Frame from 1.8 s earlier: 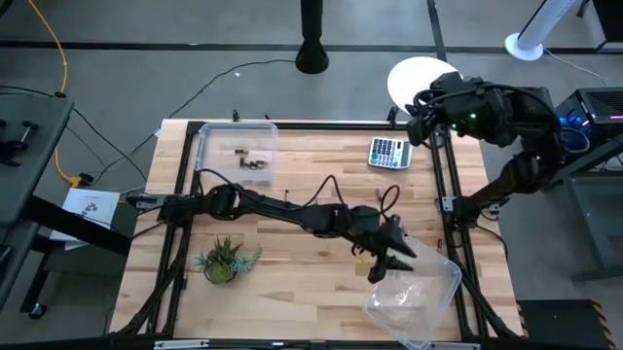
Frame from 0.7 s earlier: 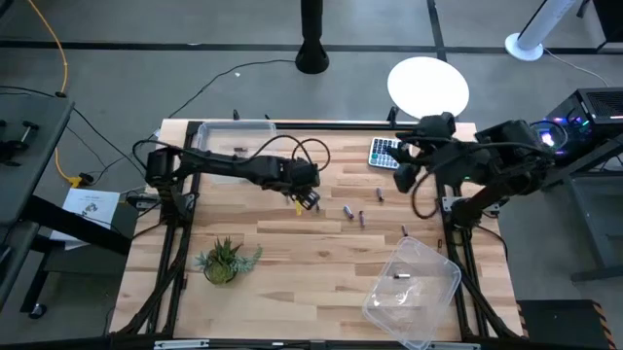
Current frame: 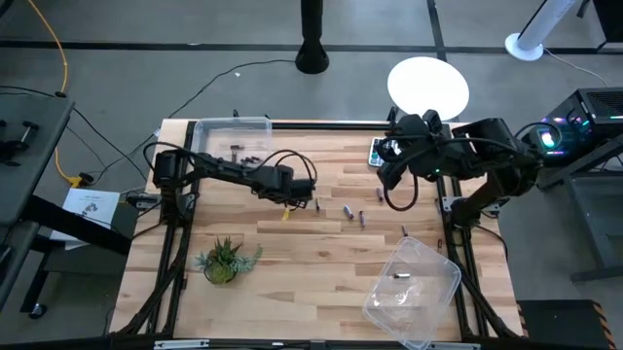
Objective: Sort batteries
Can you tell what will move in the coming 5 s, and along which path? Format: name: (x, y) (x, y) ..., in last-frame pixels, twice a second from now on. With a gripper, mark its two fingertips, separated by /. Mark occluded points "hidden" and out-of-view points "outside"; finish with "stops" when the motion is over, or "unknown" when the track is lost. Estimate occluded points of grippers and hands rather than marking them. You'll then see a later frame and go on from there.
gray battery: hidden hidden hidden hidden hidden (395, 284) (382, 297) (379, 300) stops
robot's left gripper: (277, 192)/(289, 195) (281, 194)/(292, 196) (287, 199)/(288, 199) (340, 193)/(340, 194) (395, 252)/(395, 253) (406, 263)/(404, 271) (346, 202)/(348, 210) (314, 196)/(321, 200) (310, 200)/(317, 204) (283, 194)/(292, 199) (277, 208)/(286, 210)
robot's right gripper: (376, 147)/(385, 136) (375, 149)/(385, 137) (375, 149)/(385, 137) (378, 146)/(388, 134) (390, 129)/(401, 121) (390, 131)/(401, 122) (388, 138)/(398, 128) (389, 131)/(400, 121) stops

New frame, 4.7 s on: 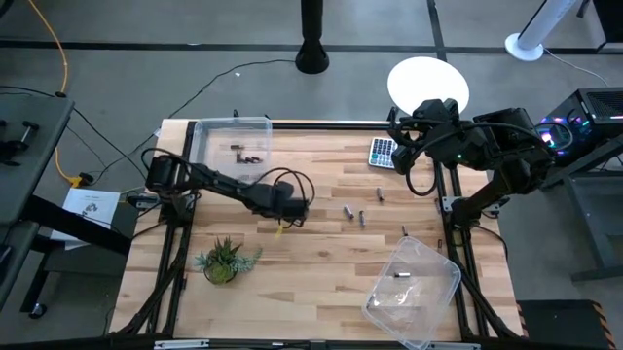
gray battery: hidden hidden hidden hidden (404, 282) (411, 300) (420, 300) stops
robot's left gripper: (280, 206)/(289, 210) (281, 210)/(284, 210) (330, 191)/(330, 191) (392, 242)/(392, 242) (402, 264)/(400, 272) (360, 198)/(360, 208) (296, 160)/(298, 167) (277, 154)/(280, 161) (277, 155)/(279, 163) (275, 150)/(279, 157) (275, 149)/(278, 156)
robot's right gripper: (389, 131)/(400, 121) (389, 132)/(399, 122) (389, 132)/(399, 122) (389, 130)/(400, 121) (389, 130)/(400, 121) (377, 169)/(385, 158) (345, 220)/(352, 213) (345, 216)/(352, 210) (346, 211)/(347, 210) (378, 243)/(379, 242) (410, 276)/(416, 270)

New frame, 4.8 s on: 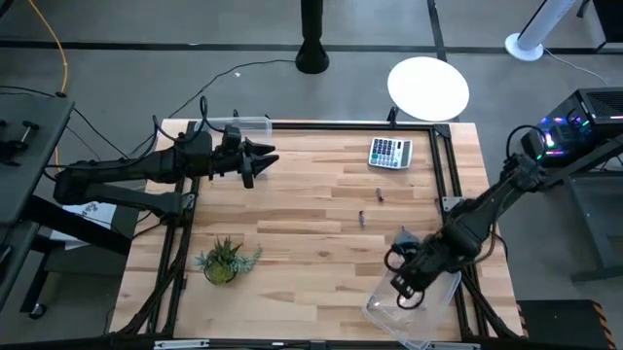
clear plastic bin: (413, 292) (413, 292) (413, 292) (413, 292) (413, 292) (413, 292) (413, 292) (384, 278) (356, 254) (331, 229) (315, 214)
black and silver battery: hidden hidden (405, 262) (405, 262) (405, 262) hidden hidden hidden hidden hidden (331, 207)
gray battery: (375, 302) (375, 302) (375, 302) (375, 302) (375, 302) (375, 302) (375, 302) (355, 281) (348, 255) (346, 229) (345, 214)
gray battery: (420, 300) (420, 300) (420, 300) (420, 300) (420, 300) (420, 300) (420, 300) (394, 284) (372, 260) (352, 235) (340, 220)
black and silver battery: hidden hidden (408, 306) (408, 309) (408, 310) (408, 308) (408, 308) (388, 288) (370, 266) (352, 246) (342, 233)
gray battery: (362, 219) (362, 219) (362, 219) (362, 219) hidden hidden hidden hidden hidden hidden (346, 231)
robot's right gripper: (403, 274)/(405, 272) (400, 267)/(408, 257) (361, 210)/(371, 205) (354, 222)/(364, 219) (357, 217)/(358, 216) (403, 265)/(404, 264) (408, 274)/(415, 269) (377, 248)/(384, 244) (333, 217)/(338, 213) (321, 200)/(326, 195) (381, 201)/(387, 194)

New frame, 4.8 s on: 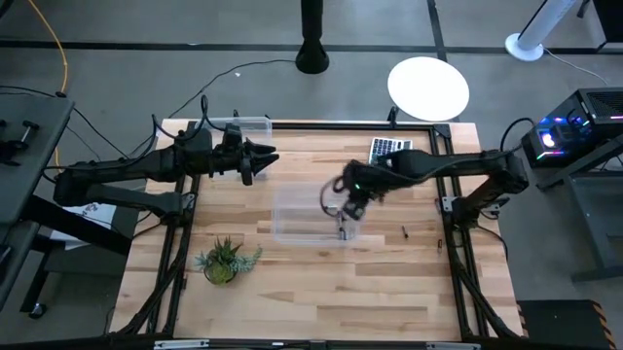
gray battery: (380, 194) (380, 194) (380, 194) (380, 194) hidden hidden hidden hidden (326, 230) (335, 231) (340, 231)
robot's right gripper: (351, 197)/(356, 190) (404, 230)/(412, 226) (395, 232)/(403, 230) (398, 227)/(406, 224) (378, 198)/(386, 196) (375, 196)/(382, 193) (379, 185)/(380, 185) (334, 201)/(337, 199) (363, 204)/(370, 199) (424, 207)/(429, 199) (428, 211)/(433, 203)

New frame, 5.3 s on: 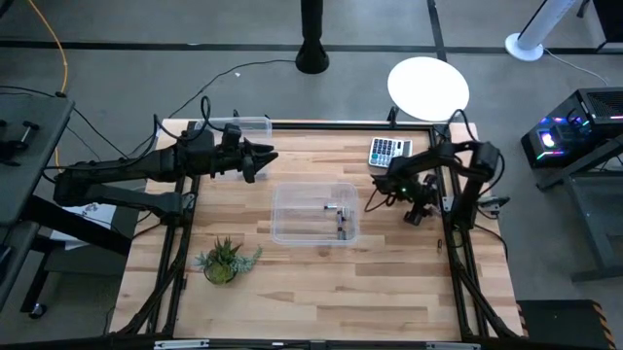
gray battery: (434, 211) hidden hidden hidden (311, 233) (305, 228) (295, 221) (289, 217) (285, 214) stops
robot's left gripper: (273, 148)/(278, 154) (273, 148)/(278, 154) (273, 148)/(278, 154) (273, 148)/(278, 154) (273, 148)/(278, 154) (273, 148)/(278, 154) (275, 151)/(278, 158) (275, 150)/(278, 157) (273, 146)/(277, 152) (271, 139)/(275, 145) (269, 135)/(275, 140)
robot's right gripper: (432, 216)/(436, 208) (434, 218)/(434, 217) (409, 210)/(409, 210) (349, 195)/(349, 195) (339, 208)/(345, 200) (411, 181)/(420, 177) (425, 204)/(434, 203) (428, 202)/(437, 203) (435, 193)/(441, 197) (419, 173)/(424, 179) (433, 177)/(439, 183)

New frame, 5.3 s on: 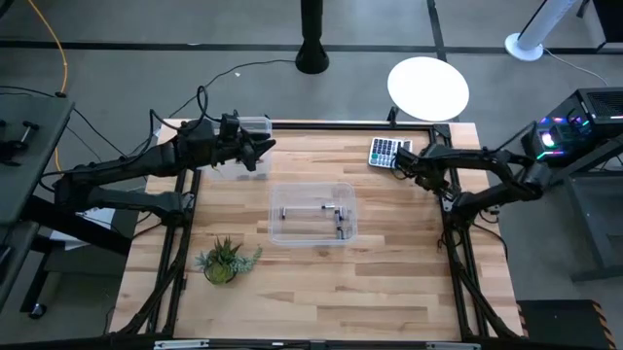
robot's right gripper: (429, 187)/(436, 191) (428, 185)/(436, 186) (429, 188)/(437, 189) (423, 208)/(432, 208) (419, 212)/(428, 211) (425, 215)/(434, 214) (431, 204)/(439, 202) (433, 214)/(441, 211) (432, 220)/(439, 217) (420, 217)/(427, 213) (425, 222)/(429, 219)

